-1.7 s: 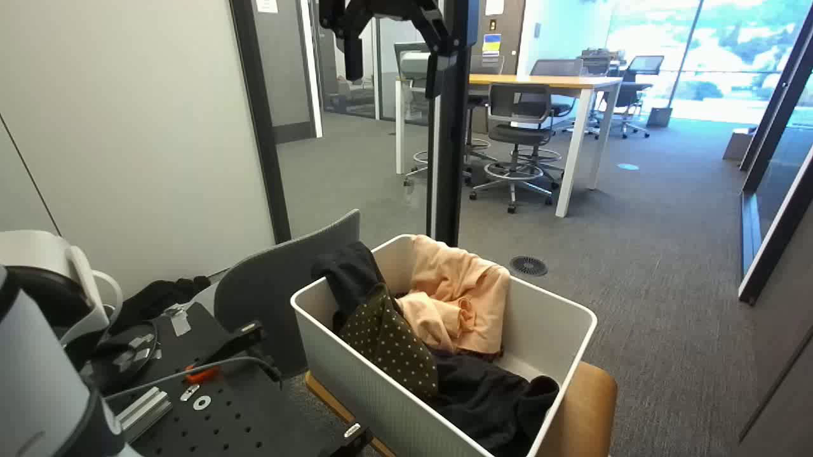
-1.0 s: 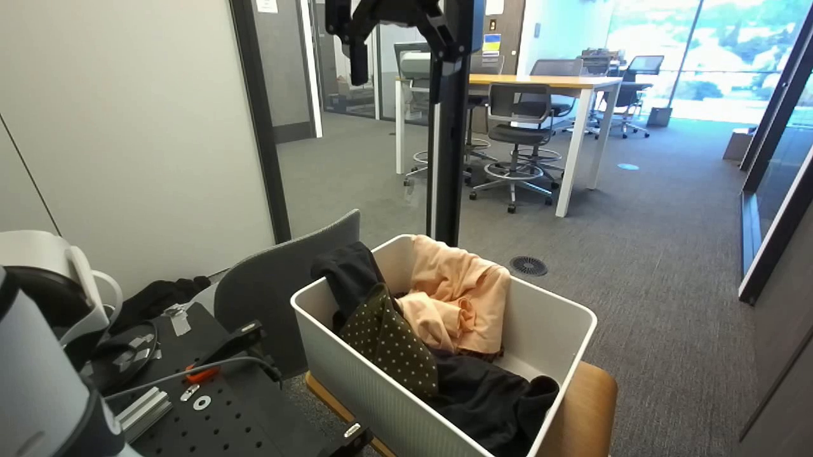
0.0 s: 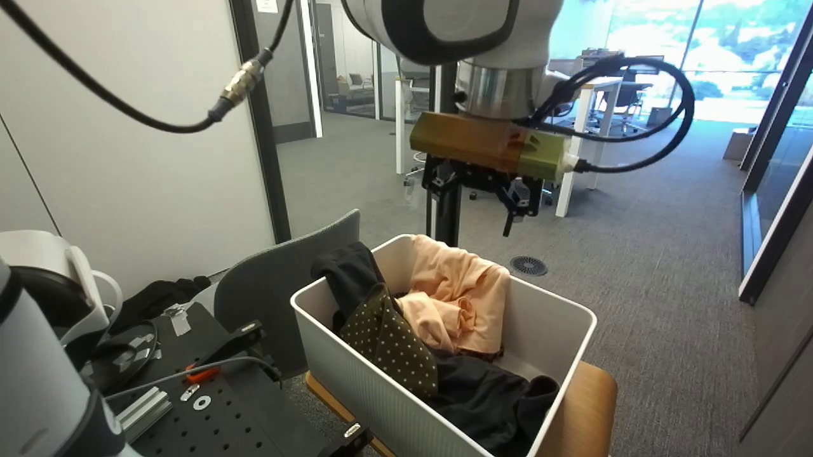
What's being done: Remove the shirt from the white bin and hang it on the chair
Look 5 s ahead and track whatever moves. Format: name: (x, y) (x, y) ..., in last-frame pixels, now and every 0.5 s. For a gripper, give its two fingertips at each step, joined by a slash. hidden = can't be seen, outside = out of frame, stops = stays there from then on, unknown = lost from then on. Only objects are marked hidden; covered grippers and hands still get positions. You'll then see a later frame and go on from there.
peach shirt: (455, 298) (455, 298) (455, 298) (454, 298) (448, 296) (443, 296) (440, 296) (438, 296) (433, 287) (423, 264) (413, 242)
gripper: (504, 232)/(445, 216) (504, 272)/(452, 251) (511, 312)/(463, 289) (506, 320)/(463, 296) (482, 311)/(443, 286) (466, 307)/(430, 281) (459, 305)/(430, 284) (447, 298)/(440, 293) (441, 291)/(437, 288) (420, 263)/(417, 260) (407, 209)/(404, 207)

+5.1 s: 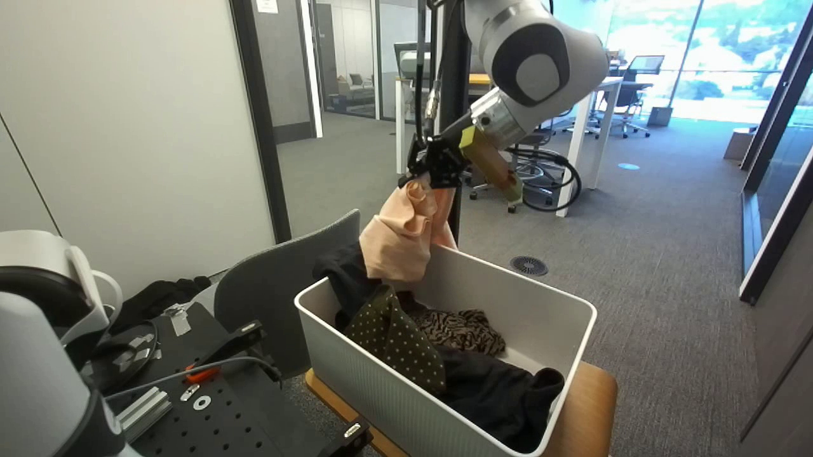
peach shirt: (405, 230) (391, 170) (360, 139) (336, 147) (320, 161) (307, 177) (315, 199) (321, 216) (321, 227) stops
gripper: (403, 190)/(400, 187) (387, 116)/(384, 113) (353, 82)/(351, 80) (327, 101)/(325, 99) (314, 119)/(313, 118) (303, 137)/(303, 136) (313, 168)/(314, 167) (321, 192)/(322, 192) (320, 211)/(322, 211) (316, 219)/(318, 219) (318, 218)/(324, 215)

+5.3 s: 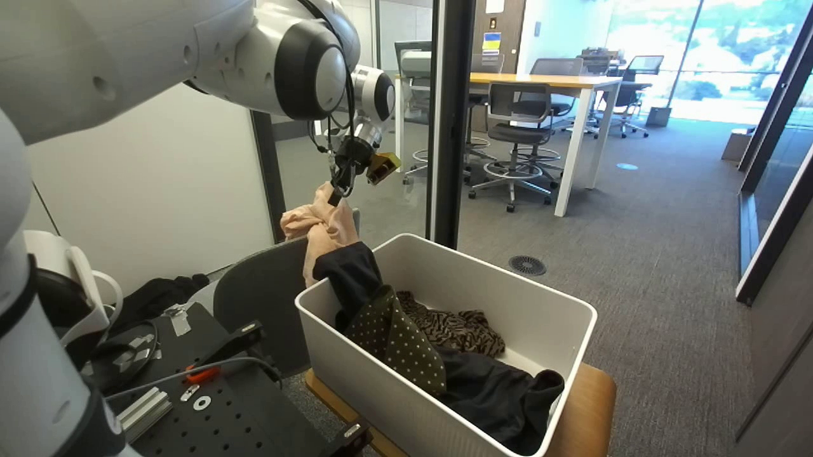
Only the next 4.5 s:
gripper: (323, 214)/(332, 206) (346, 203)/(346, 188) (377, 165)/(364, 147) (411, 99)/(384, 77) (426, 43)/(385, 19) (433, 10)/outside outside outside (314, 25)/(272, 16) (226, 99)/(188, 93)

